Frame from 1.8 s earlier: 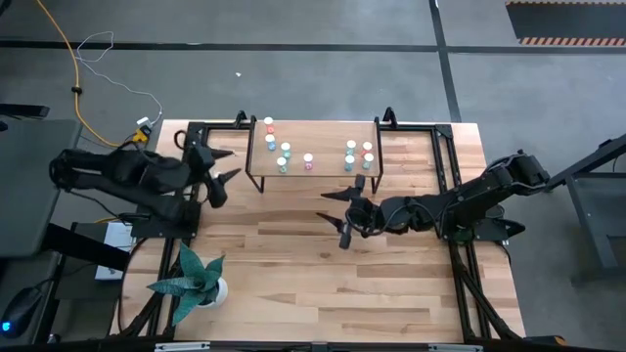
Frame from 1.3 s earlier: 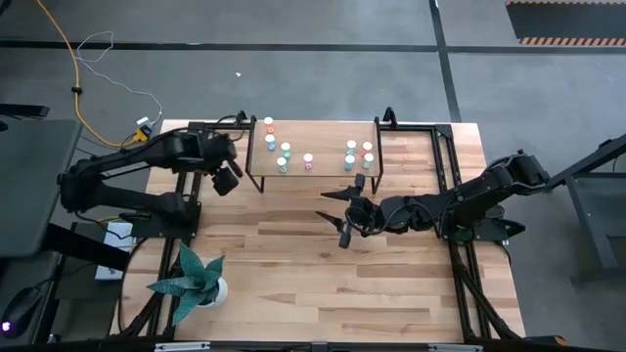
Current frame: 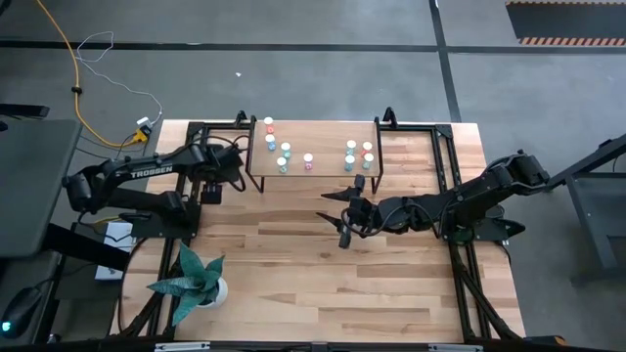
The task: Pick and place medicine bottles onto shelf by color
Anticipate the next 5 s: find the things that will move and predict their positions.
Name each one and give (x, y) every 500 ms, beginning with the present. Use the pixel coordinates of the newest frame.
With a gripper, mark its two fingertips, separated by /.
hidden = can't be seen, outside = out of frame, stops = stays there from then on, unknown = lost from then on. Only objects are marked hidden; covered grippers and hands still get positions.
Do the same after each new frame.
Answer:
robot's left gripper: (217, 171)/(216, 184) (220, 171)/(219, 184) (221, 173)/(219, 184) (220, 174)/(219, 182) (220, 174)/(220, 180) (219, 131)/(221, 138) (233, 130)/(235, 137) (265, 154)/(265, 162) (265, 150)/(265, 158) (266, 149)/(265, 160) (263, 142)/(262, 158)

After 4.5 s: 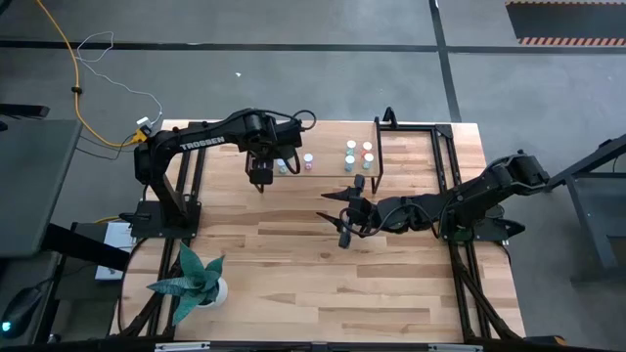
robot's left gripper: (266, 149)/(265, 160) (263, 142)/(262, 158) (268, 128)/(273, 146) (256, 160)/(259, 176) (250, 176)/(251, 187) (249, 189)/(249, 189) stops
robot's right gripper: (316, 212)/(321, 196) (316, 212)/(321, 196) (317, 212)/(321, 196) (317, 212)/(321, 196) (316, 212)/(321, 195) (317, 211)/(321, 195) (333, 210)/(337, 194) (375, 189)/(376, 189) (383, 208)/(383, 208) (390, 208)/(390, 208) (395, 202)/(395, 202)

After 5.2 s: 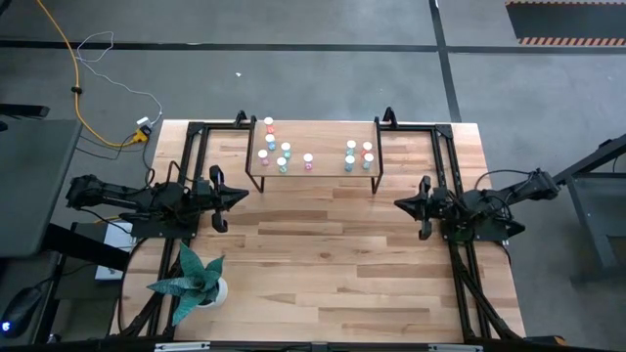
robot's left gripper: (249, 193)/(249, 193) (250, 201)/(250, 201) (249, 206)/(249, 206) (245, 199)/(245, 199) stops
robot's right gripper: (394, 203)/(394, 203) (394, 201)/(394, 201) (394, 201)/(394, 201) (398, 176)/(398, 176) (399, 172)/(399, 172) (399, 172)/(399, 172) (393, 192)/(393, 192) (392, 201)/(392, 201) stops

